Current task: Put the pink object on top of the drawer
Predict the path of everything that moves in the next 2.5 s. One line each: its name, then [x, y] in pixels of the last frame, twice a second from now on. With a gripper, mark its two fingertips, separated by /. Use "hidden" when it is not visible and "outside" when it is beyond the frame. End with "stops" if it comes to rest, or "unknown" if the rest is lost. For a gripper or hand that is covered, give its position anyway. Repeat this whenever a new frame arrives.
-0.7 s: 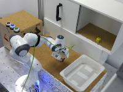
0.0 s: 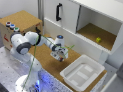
pink block: [62, 59] [61, 59] [60, 55] [59, 50] hidden [36, 26]
gripper: [64, 58]/[59, 55] [62, 58]/[60, 57] [62, 56]/[60, 54] [59, 47]/[56, 46] [50, 36]/[47, 35] [40, 26]/[38, 26]

